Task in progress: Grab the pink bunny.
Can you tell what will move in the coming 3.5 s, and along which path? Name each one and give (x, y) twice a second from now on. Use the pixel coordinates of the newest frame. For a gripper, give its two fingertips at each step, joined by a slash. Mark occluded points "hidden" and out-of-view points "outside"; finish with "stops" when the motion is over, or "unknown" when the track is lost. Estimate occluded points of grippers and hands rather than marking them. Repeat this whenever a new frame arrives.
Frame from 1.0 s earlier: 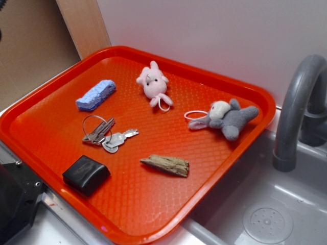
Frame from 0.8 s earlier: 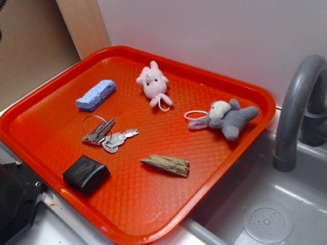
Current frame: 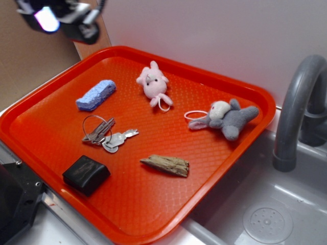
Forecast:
pink plush bunny: (155, 85) (155, 85) (155, 85) (145, 81) (147, 79) (136, 74) (98, 51) (78, 5)
robot's right gripper: (52, 31)/(82, 38) (105, 45)/(141, 50) (134, 66)/(169, 69) (126, 78)/(158, 80) (134, 88)/(154, 89) (131, 74)/(150, 80) (84, 50)/(101, 60) outside/(81, 4)

